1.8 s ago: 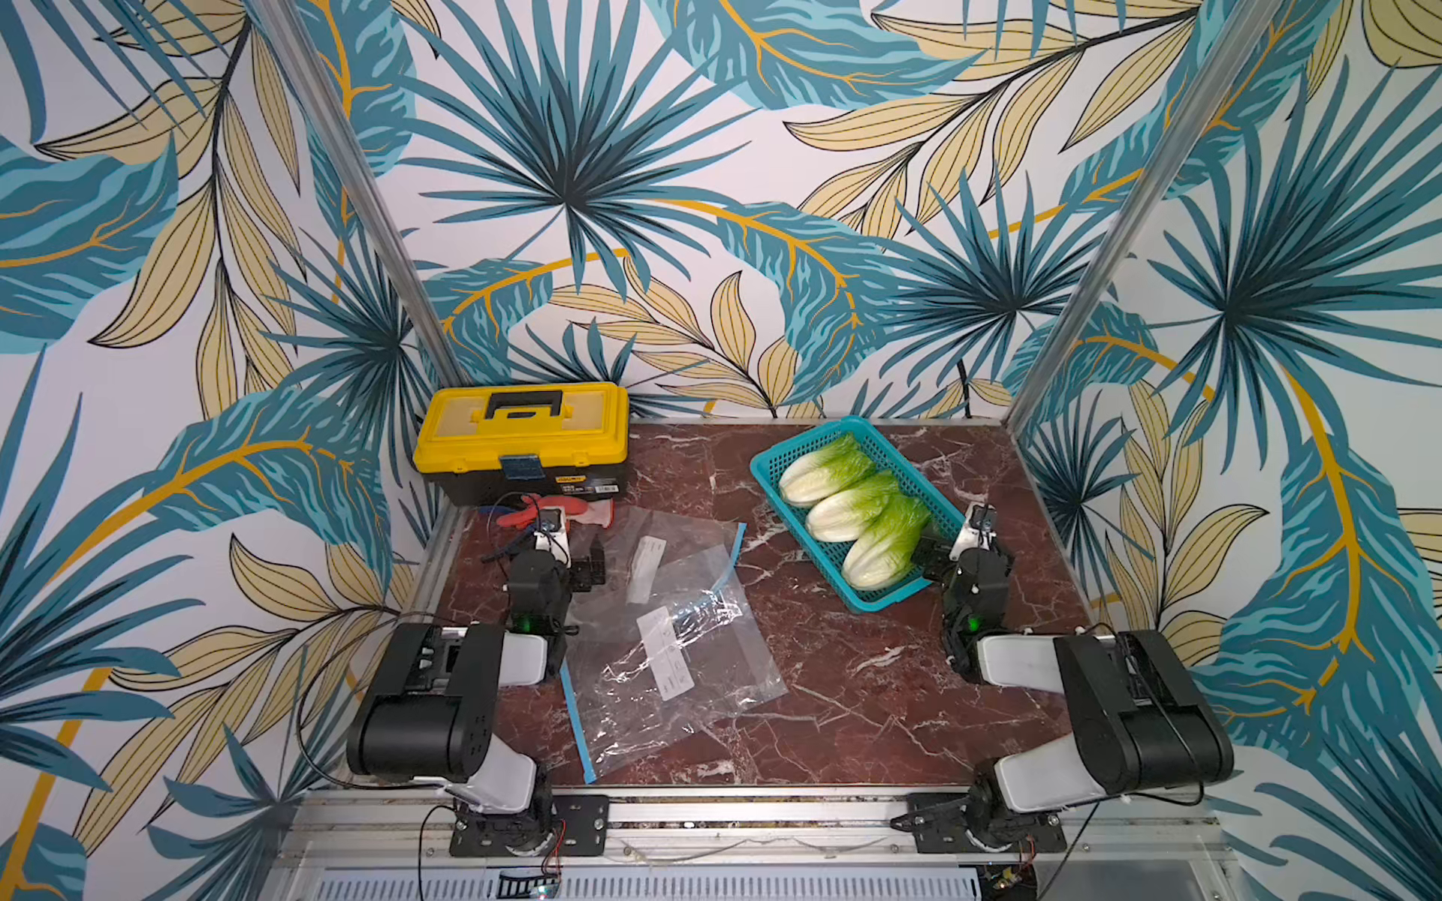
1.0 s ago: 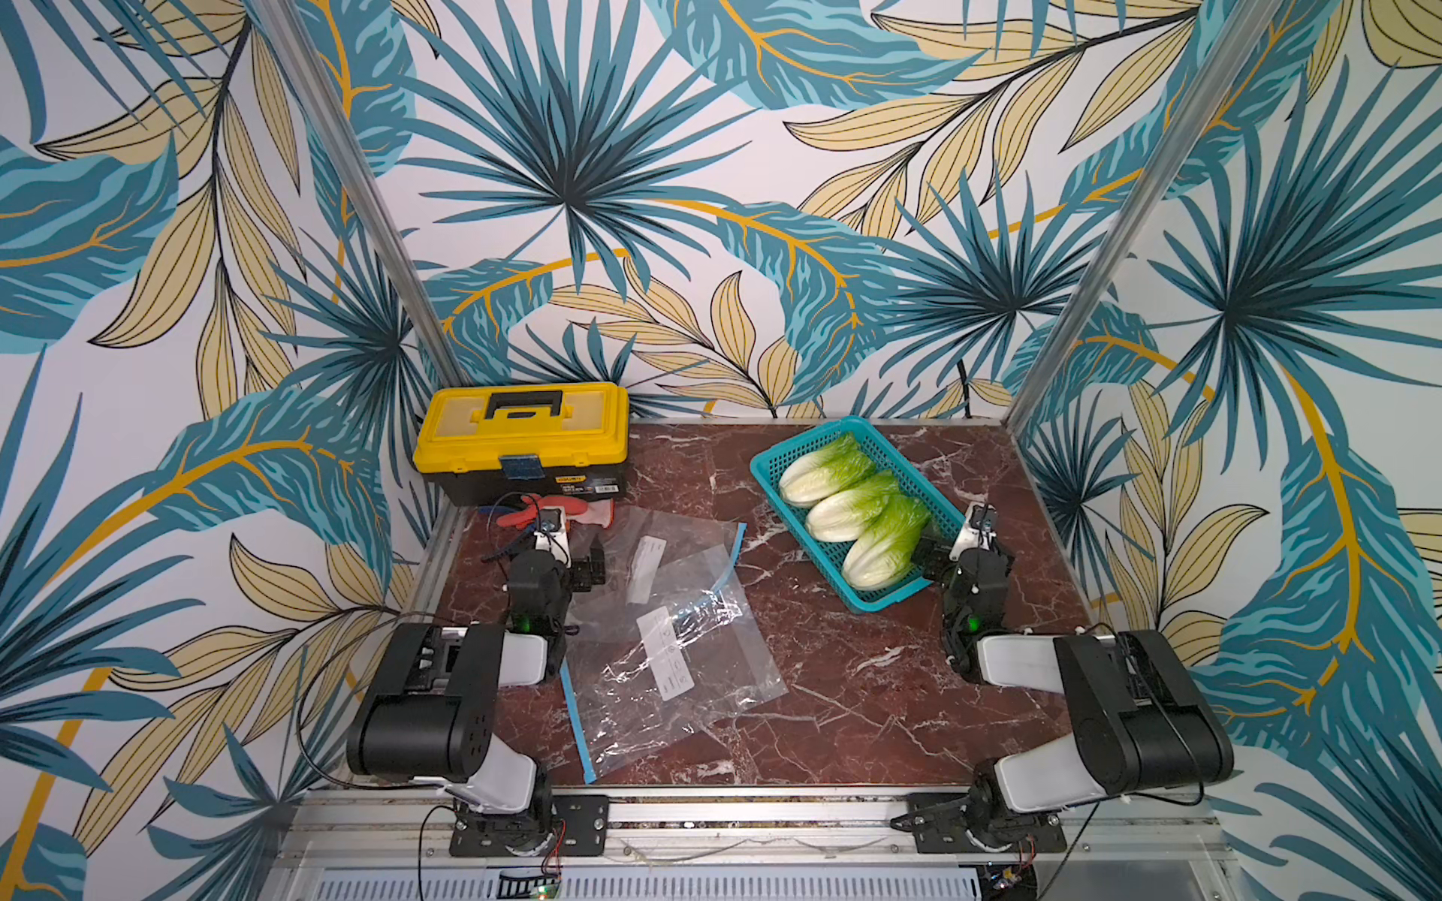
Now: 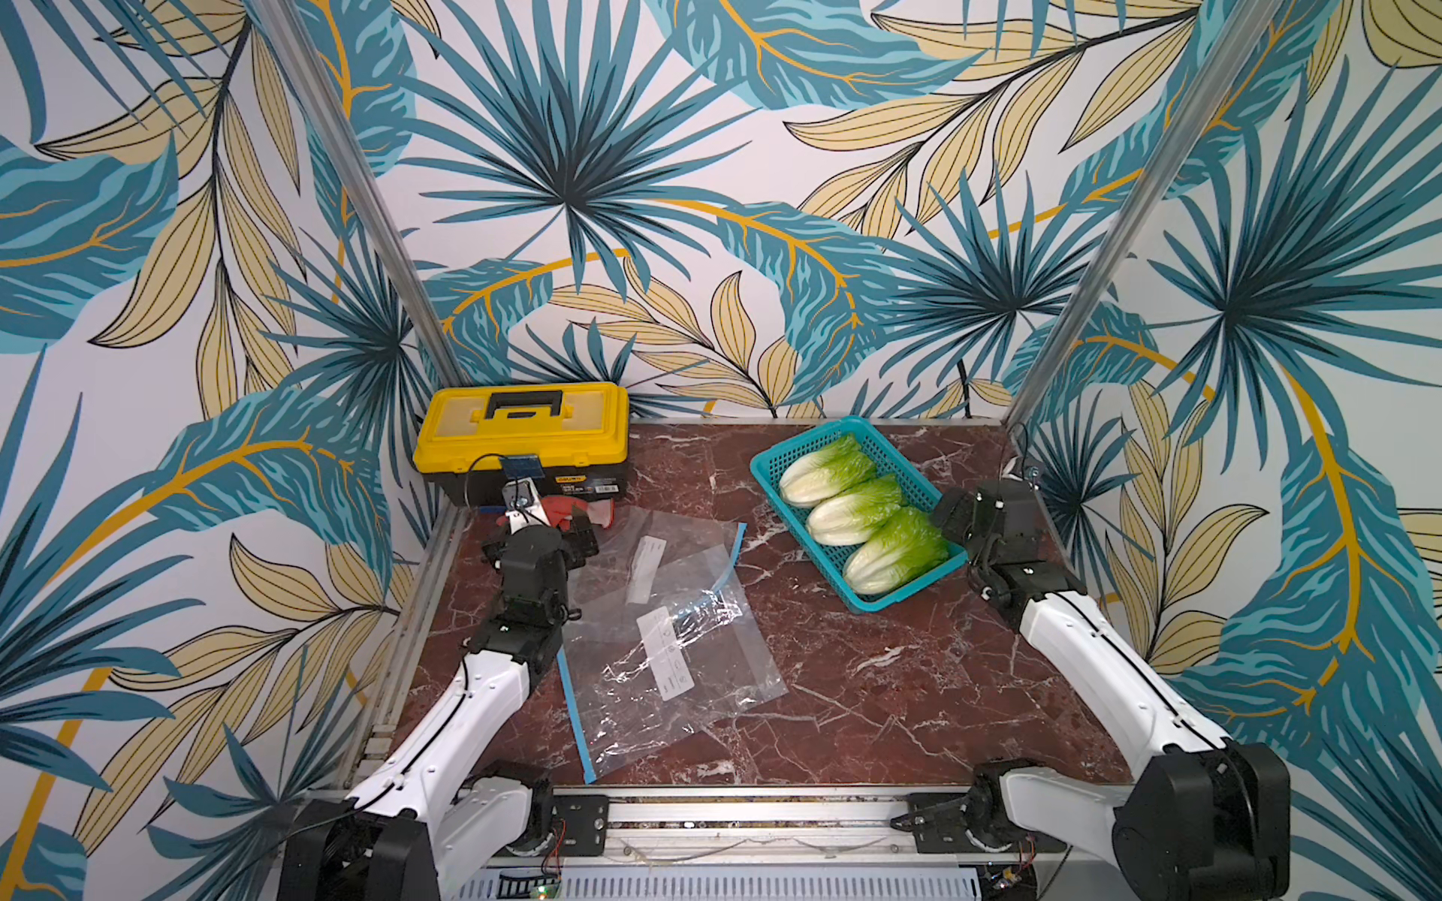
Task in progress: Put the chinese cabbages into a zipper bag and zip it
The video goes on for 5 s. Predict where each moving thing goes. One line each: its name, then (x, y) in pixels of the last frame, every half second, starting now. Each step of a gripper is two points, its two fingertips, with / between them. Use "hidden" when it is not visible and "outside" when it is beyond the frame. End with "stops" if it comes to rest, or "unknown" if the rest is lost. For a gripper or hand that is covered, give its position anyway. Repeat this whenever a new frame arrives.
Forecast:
clear zipper bag with blue zip: (665, 667) (665, 667) (665, 667) (665, 667) (665, 669) (665, 673) (681, 620) (698, 567) (714, 514) (735, 534) (756, 555)
left gripper: (493, 541)/(581, 523) (606, 531)/(640, 544) (658, 537)/(663, 568) (633, 569)/(642, 599) (634, 599)/(642, 623) (647, 617)/(651, 631) (639, 596)/(641, 613) (632, 575)/(630, 596) (624, 554)/(620, 579) (660, 539)/(658, 558) (697, 525)/(696, 537)
right gripper: (942, 502)/(996, 500) (938, 543)/(969, 524) (870, 578)/(877, 546) (746, 594)/(739, 559) (707, 596)/(703, 572) (712, 604)/(710, 595) (719, 556)/(717, 548) (726, 509)/(725, 502) (732, 462)/(732, 455) (775, 509)/(774, 500) (817, 555)/(815, 545)

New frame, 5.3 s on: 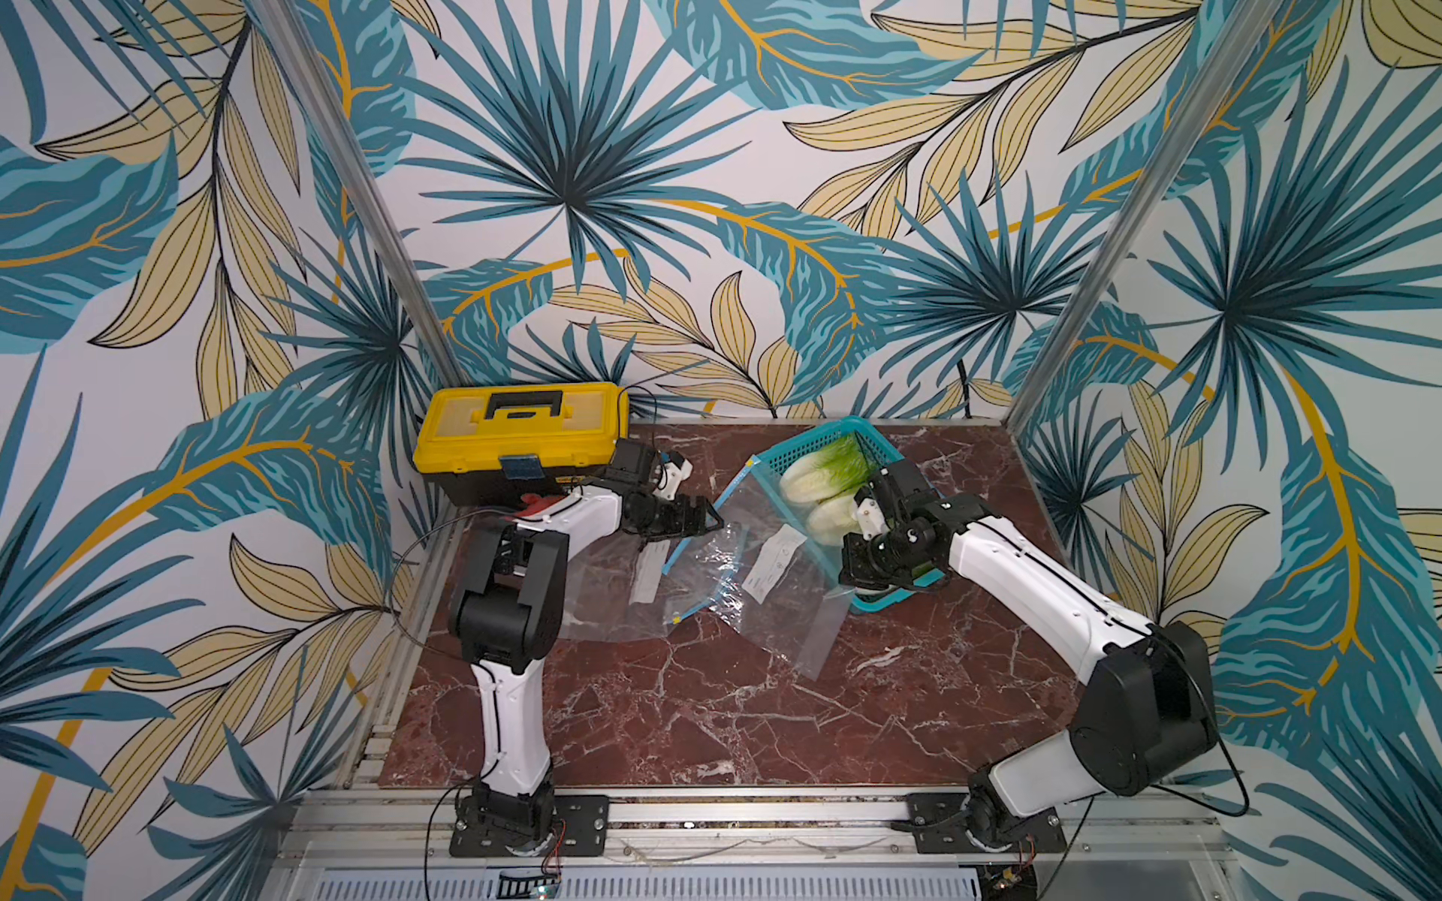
clear zipper bag with blue zip: (768, 568) (740, 525) (711, 482) (683, 439) (676, 569) (665, 580) (662, 584) (662, 588) (664, 599) stops
left gripper: (719, 516)/(719, 525) (703, 498)/(701, 512) (687, 480)/(684, 499) (671, 462)/(667, 487) (734, 545)/(726, 572) (746, 556)/(737, 583) (746, 565)/(739, 590) (746, 565)/(739, 590) (747, 567)/(740, 591) (750, 572)/(743, 595) (755, 583)/(750, 599)
right gripper: (843, 583)/(840, 572) (813, 552)/(813, 536) (784, 520)/(785, 500) (755, 489)/(757, 464) (741, 521)/(745, 505) (753, 531)/(755, 517) (761, 533)/(763, 520) (757, 532)/(759, 521) (754, 537)/(756, 526) stops

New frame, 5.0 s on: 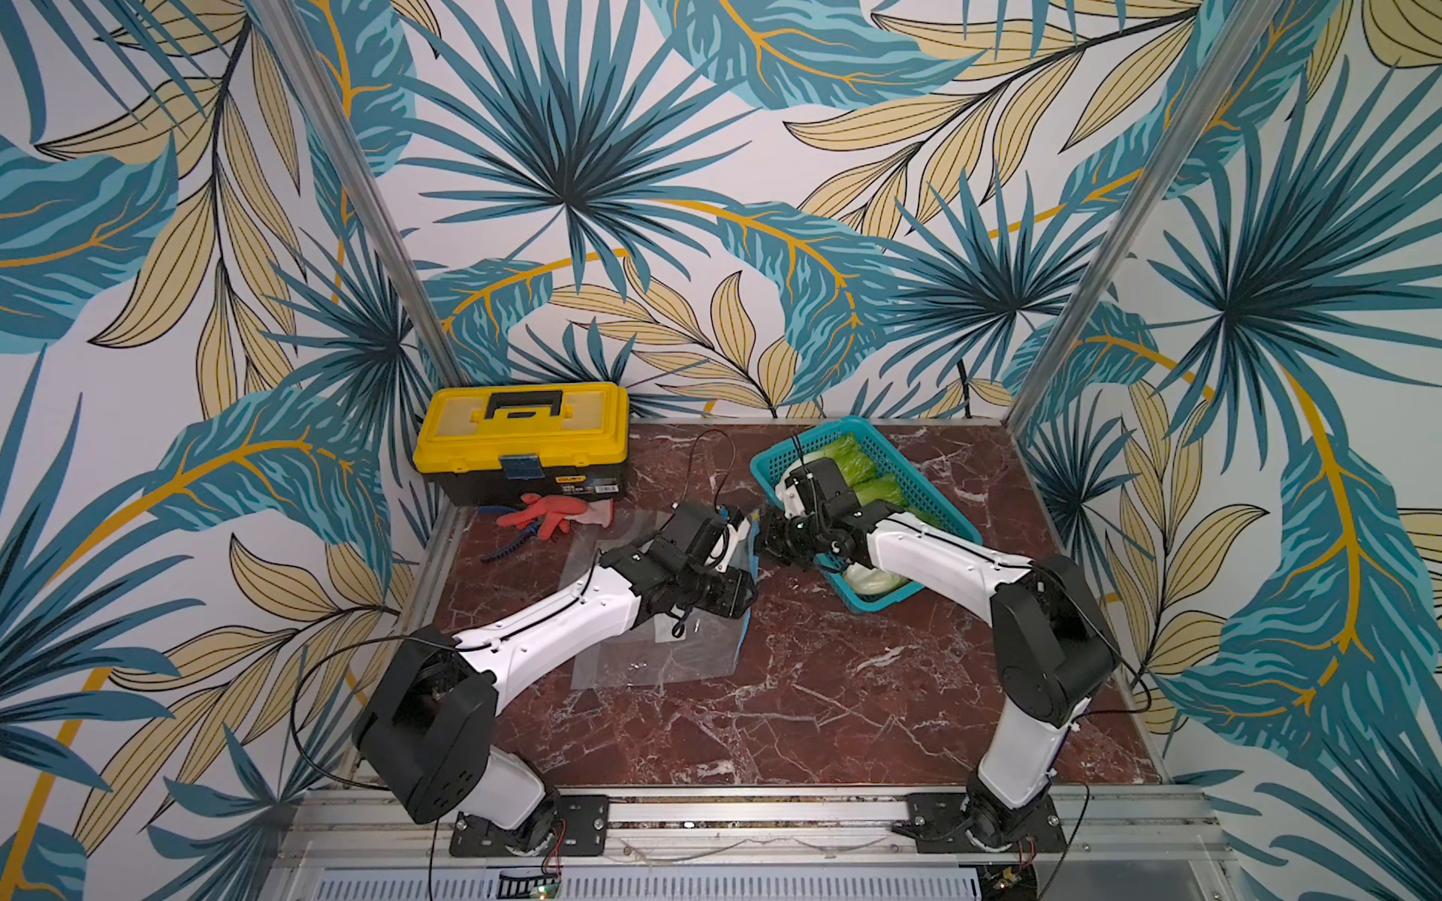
clear zipper bag with blue zip: (667, 606) (667, 618) (670, 620) (672, 624) (668, 602) (665, 587) (665, 586) (666, 585) (667, 583) (677, 574) (681, 573)
chinese cabbage: (892, 550) (892, 550) (892, 550) (892, 550) (892, 550) (892, 550) (892, 550) (888, 546) (883, 541) (831, 519) (781, 476)
left gripper: (755, 583)/(750, 599) (743, 565)/(743, 574) (740, 564)/(740, 573) (735, 570)/(735, 579) (716, 566)/(716, 575) (711, 556)/(711, 565) (719, 549)/(719, 558) (723, 545)/(723, 554) (725, 543)/(725, 552) (725, 528)/(725, 537) (730, 518)/(730, 527)
right gripper: (755, 545)/(755, 536) (748, 547)/(748, 538) (745, 545)/(745, 536) (740, 546)/(740, 537) (744, 543)/(744, 534) (803, 547)/(792, 526) (894, 557)/(864, 518) (909, 558)/(878, 517) (906, 556)/(876, 518) (849, 542)/(828, 508) (801, 510)/(784, 479)

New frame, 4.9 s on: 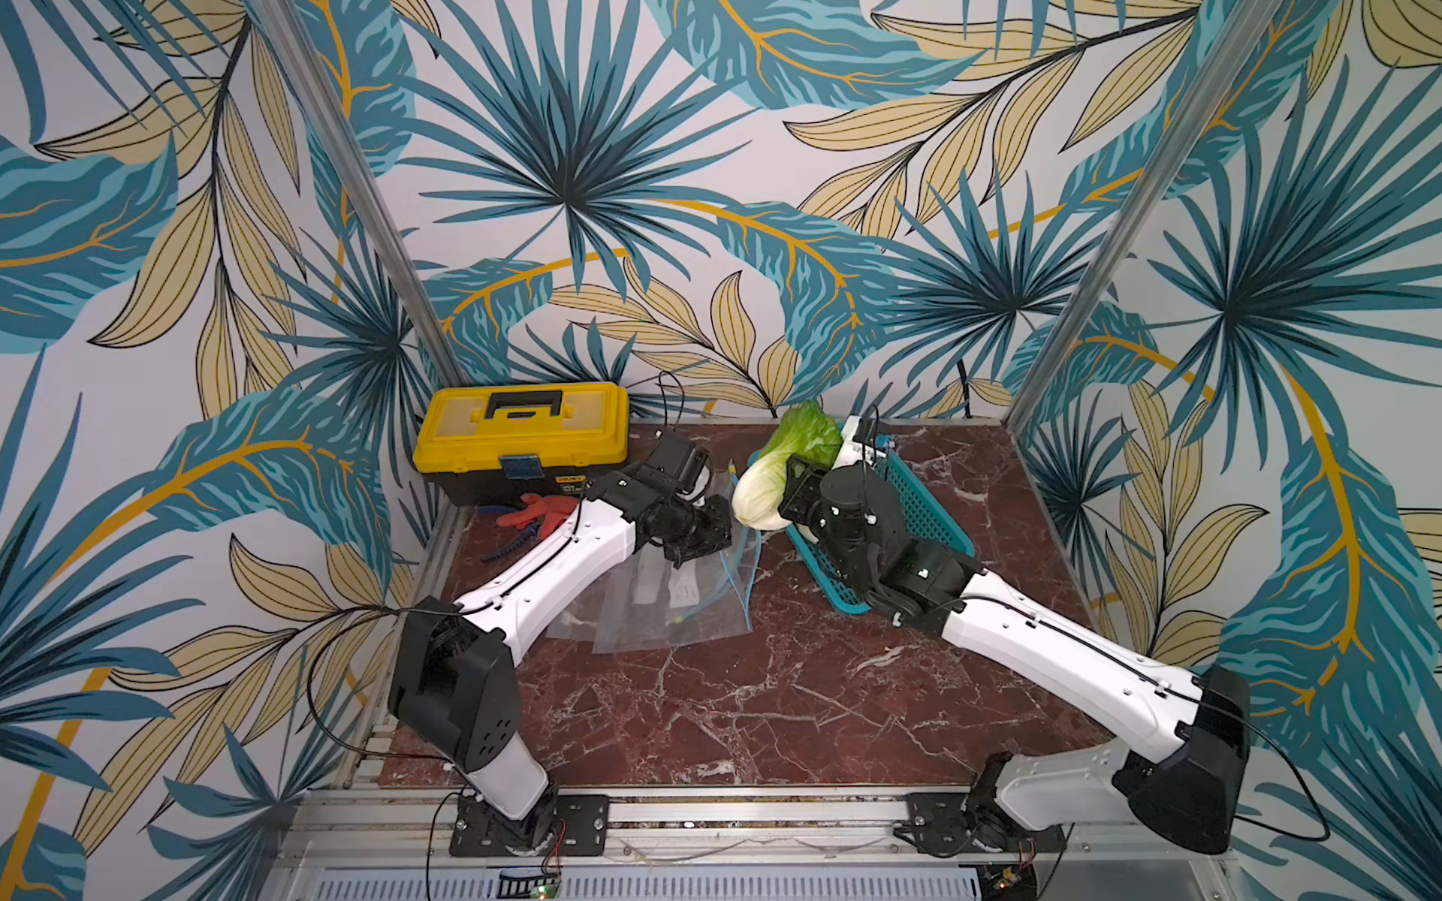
clear zipper bag with blue zip: (680, 574) (685, 565) (692, 546) (711, 558) (720, 595) (723, 581) (711, 558) (718, 552) (717, 537) (735, 520) (761, 503)
chinese cabbage: (782, 469) (777, 505) (779, 521) (807, 513) (807, 509) (811, 510) (811, 515) (794, 526) (787, 523) (793, 516) (823, 499)
left gripper: (730, 520)/(730, 529) (728, 509)/(728, 518) (743, 501)/(743, 510) (769, 524)/(769, 533) (772, 520)/(772, 529) (770, 513)/(770, 522) (768, 499)/(768, 508) (785, 500)/(785, 509) (799, 502)/(799, 511) (804, 493)/(804, 502) (829, 461)/(829, 470)
right gripper: (802, 502)/(786, 469) (795, 538)/(775, 520) (794, 556)/(772, 537) (814, 536)/(794, 516) (807, 536)/(787, 514) (826, 534)/(808, 505) (833, 536)/(815, 505) (821, 547)/(803, 513) (814, 543)/(800, 509) (820, 536)/(807, 502) (848, 510)/(833, 476)

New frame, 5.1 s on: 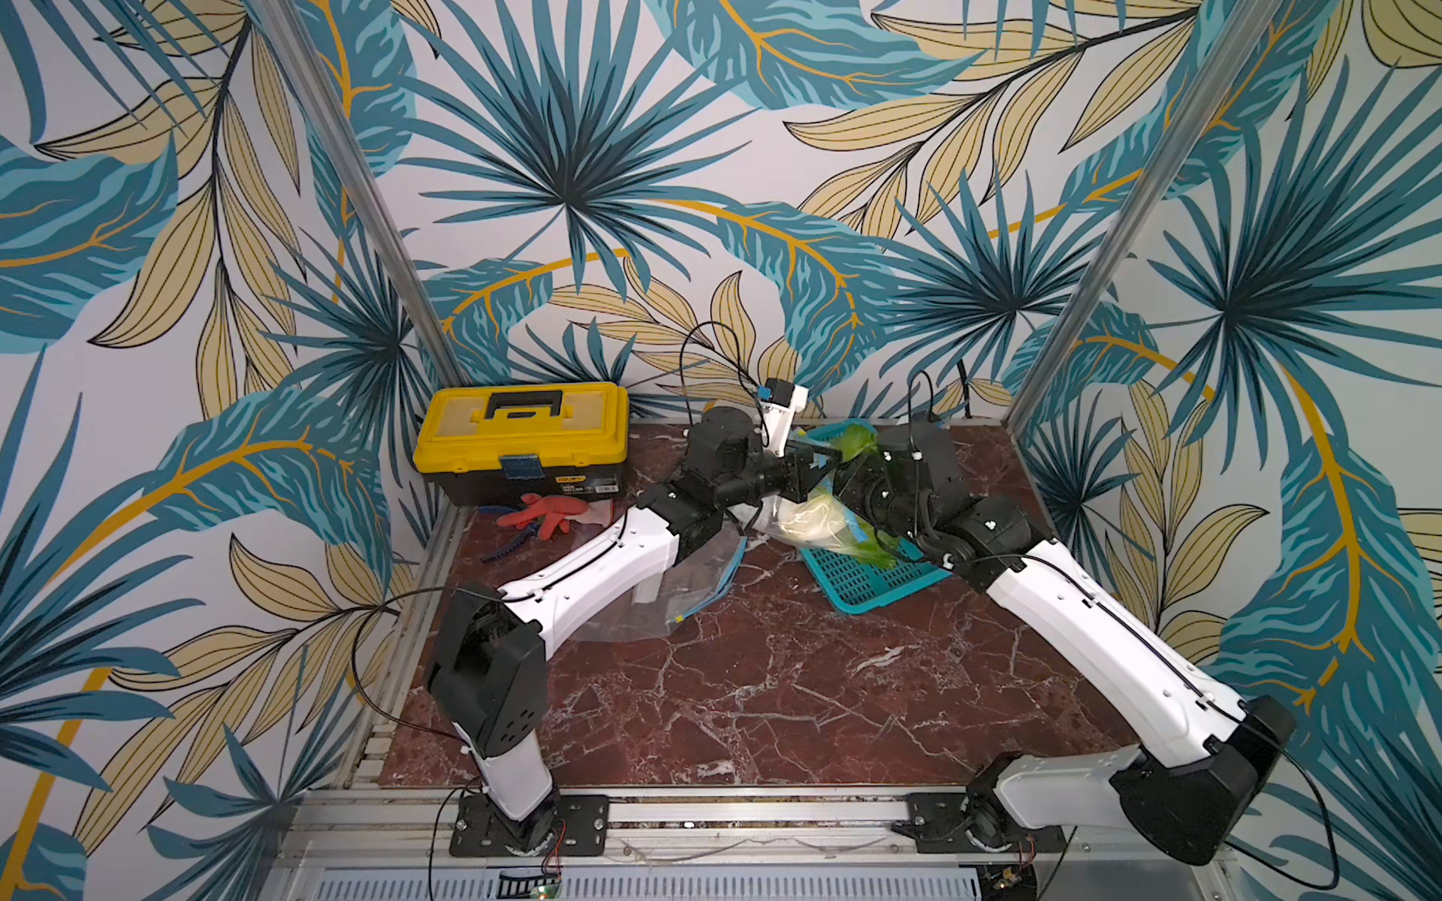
clear zipper bag with blue zip: (766, 500) (773, 500) (733, 476) (762, 500) (773, 505) (764, 505) (743, 513) (734, 491) (734, 454) (736, 410) (737, 374)
chinese cabbage: (829, 496) (840, 487) (812, 490) (822, 505) (831, 509) (822, 516) (808, 536) (792, 534) (789, 508) (794, 470) (792, 447)
left gripper: (834, 455)/(834, 464) (809, 455)/(809, 464) (814, 453)/(814, 462) (818, 455)/(818, 464) (834, 464)/(834, 473) (831, 471)/(831, 480) (827, 482)/(827, 489) (811, 499)/(811, 506) (800, 505)/(800, 512) (796, 497)/(796, 506) (785, 485)/(785, 494)
right gripper: (854, 505)/(838, 471) (829, 482)/(816, 450) (865, 495)/(851, 456) (906, 552)/(910, 523) (919, 534)/(906, 502) (908, 507)/(890, 473) (866, 542)/(841, 520) (844, 545)/(824, 525) (830, 521)/(812, 499) (820, 489)/(802, 464) (827, 469)/(814, 439)

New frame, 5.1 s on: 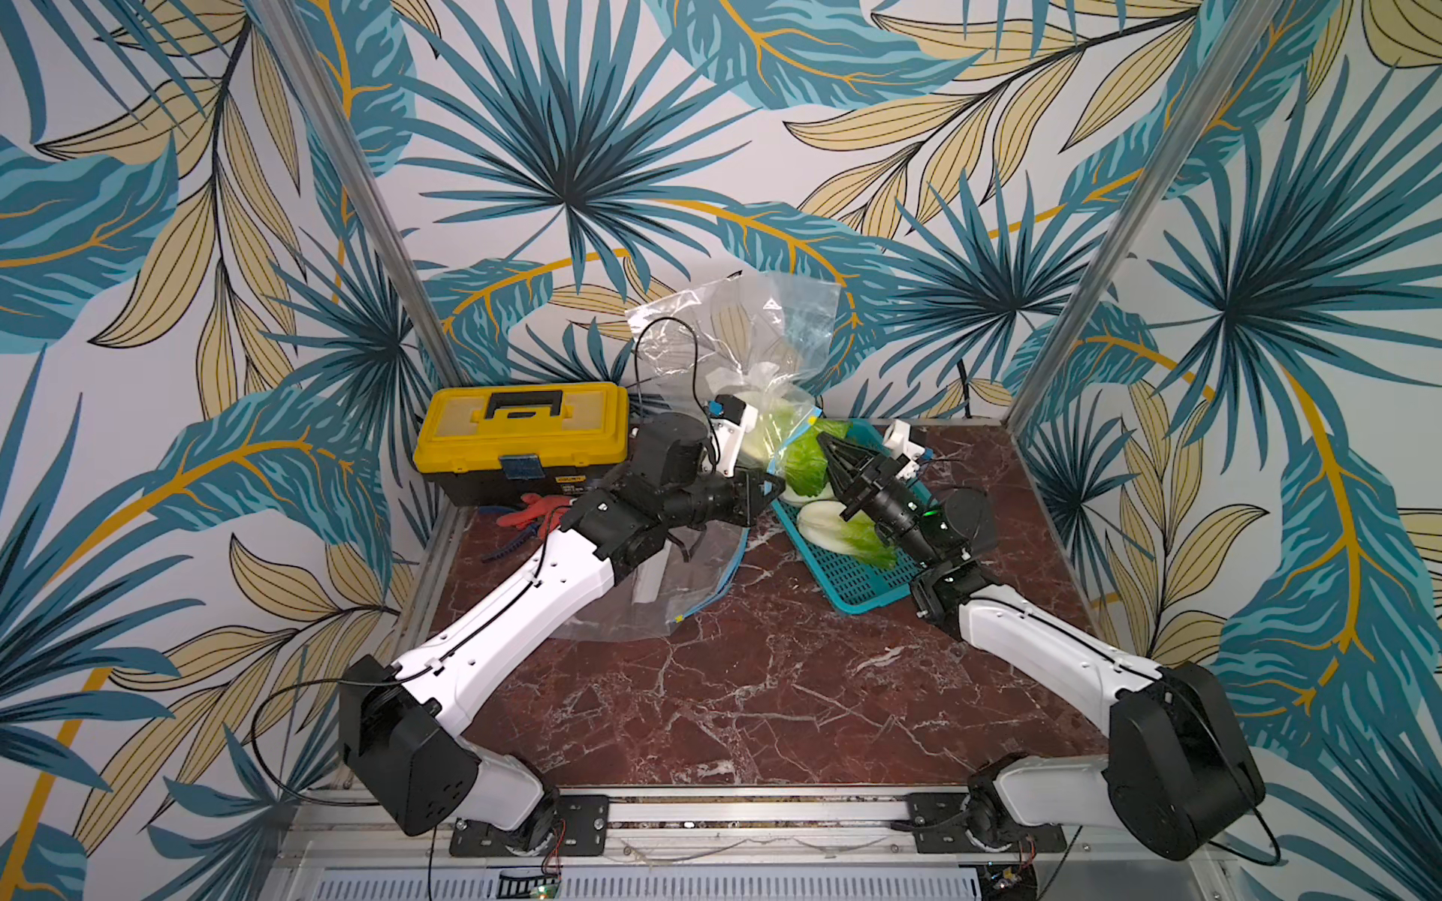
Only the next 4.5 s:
clear zipper bag with blue zip: (737, 367) (702, 401) (701, 428) (711, 465) (720, 499) (713, 492) (717, 501) (720, 494) (718, 467) (720, 448)
chinese cabbage: (791, 444) (799, 445) (802, 439) (792, 472) (781, 501) (774, 490) (786, 496) (794, 491) (800, 470) (801, 454)
left gripper: (782, 482)/(782, 491) (810, 484)/(810, 493) (822, 475)/(822, 484) (811, 452)/(812, 461) (799, 430)/(801, 439) (787, 430)/(790, 439) (801, 443)/(803, 452) (813, 453)/(814, 462) (822, 449)/(822, 458) (825, 443)/(825, 452)
right gripper: (829, 466)/(818, 435) (830, 464)/(818, 431) (827, 457)/(811, 423) (823, 463)/(811, 429) (825, 468)/(815, 435) (898, 494)/(875, 467) (859, 542)/(840, 515) (832, 541)/(817, 512) (819, 537)/(807, 512) (815, 527)/(804, 502)

